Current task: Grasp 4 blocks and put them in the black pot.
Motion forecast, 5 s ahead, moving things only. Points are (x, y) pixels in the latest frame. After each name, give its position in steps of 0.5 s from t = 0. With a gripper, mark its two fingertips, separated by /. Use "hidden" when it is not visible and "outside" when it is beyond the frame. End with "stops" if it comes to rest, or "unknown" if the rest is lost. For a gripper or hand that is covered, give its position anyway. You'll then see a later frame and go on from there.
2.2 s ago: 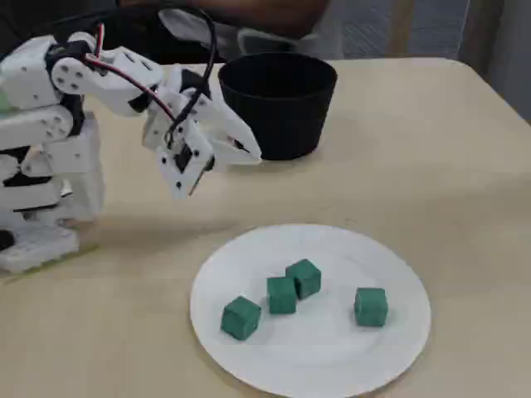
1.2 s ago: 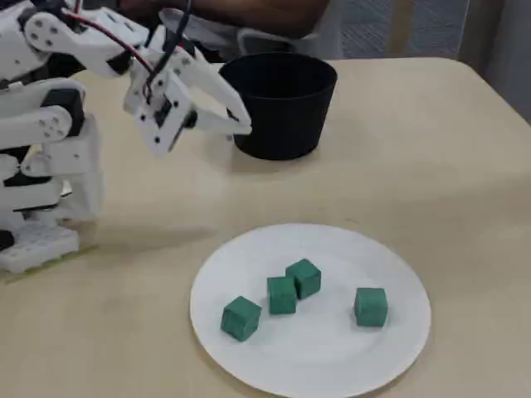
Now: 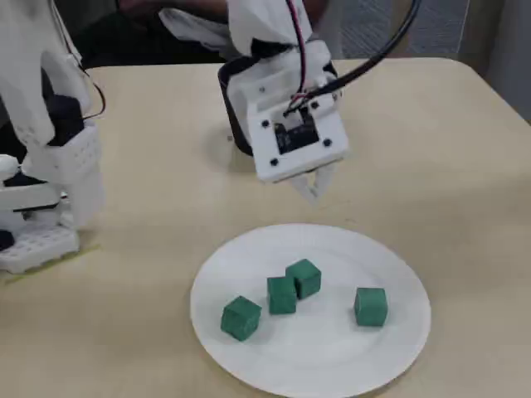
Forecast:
green cube: (371, 307) (371, 307) (371, 307) (371, 307) (371, 307) hidden hidden hidden hidden (279, 49) hidden
white robot gripper: (314, 202)/(318, 200) (324, 227)/(342, 223) (334, 251)/(366, 246) (344, 276)/(390, 269) (336, 289)/(392, 287) (326, 308)/(383, 307) (352, 297)/(387, 295) (319, 203)/(348, 194) (286, 110)/(308, 93) (268, 61)/(287, 40) (277, 75)/(286, 66)

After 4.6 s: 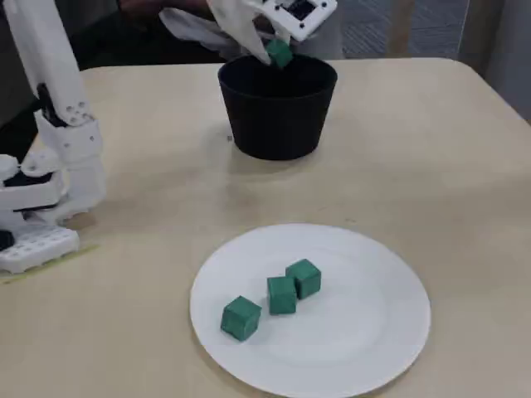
green cube: (304, 279) (304, 279) (304, 279) (304, 279) (304, 279) (304, 279) (304, 279) (317, 228) (338, 143) (360, 58) (310, 37)
white robot gripper: (269, 64)/(288, 44) (279, 78)/(286, 71) (277, 133)/(281, 131) (283, 211)/(288, 212) (289, 254)/(311, 264) (284, 255)/(321, 270) (278, 256)/(319, 274) (295, 218)/(331, 228) (323, 146)/(352, 139) (351, 73)/(373, 50) (302, 52)/(321, 28)

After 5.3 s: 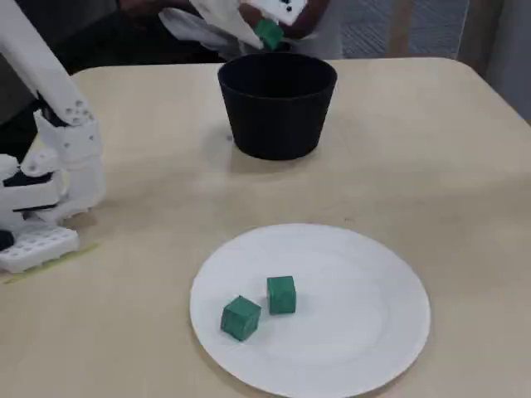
green cube: (269, 34) (275, 61) hidden hidden hidden hidden hidden hidden hidden hidden hidden
white robot gripper: (261, 47)/(278, 24) (265, 67)/(283, 49) (279, 84)/(285, 76) (257, 155)/(263, 152) (240, 226)/(246, 226) (244, 265)/(264, 265) (253, 272)/(302, 271) (253, 277)/(318, 273) (246, 289)/(314, 287) (253, 302)/(313, 304) (265, 303)/(299, 305)

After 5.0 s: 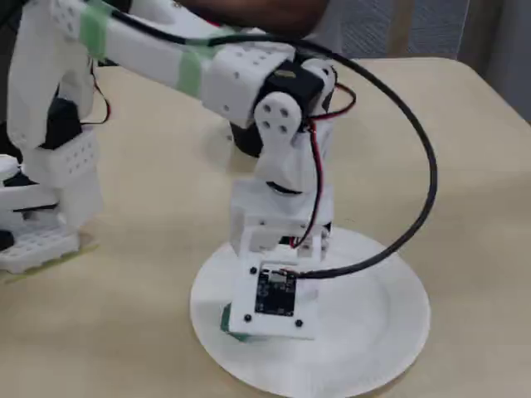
green cube: hidden (321, 235) (325, 36) (258, 36) (277, 55) hidden hidden hidden hidden hidden hidden
white robot gripper: (265, 303)/(299, 305) (304, 237)/(339, 235) (317, 55)/(339, 28) (251, 51)/(266, 25) (269, 69)/(287, 45) (272, 76)/(297, 47) (290, 85)/(294, 79) (216, 216)/(221, 217) (207, 288)/(212, 289) (214, 290)/(244, 298) (221, 293)/(275, 308)

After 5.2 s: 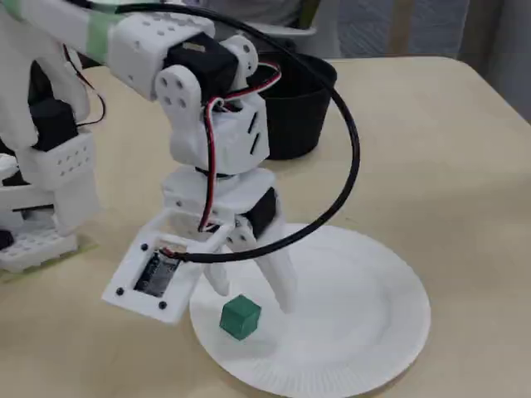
green cube: (241, 318) (233, 312) (271, 280) (309, 97) hidden hidden hidden hidden hidden hidden hidden
white robot gripper: (224, 294)/(288, 312) (216, 306)/(253, 323) (253, 284)/(289, 293) (300, 113)/(326, 94) (246, 60)/(262, 38) (267, 72)/(285, 52) (268, 72)/(312, 35) (250, 120)/(274, 99) (232, 167)/(236, 163) (227, 173)/(231, 168) (224, 176)/(229, 171)

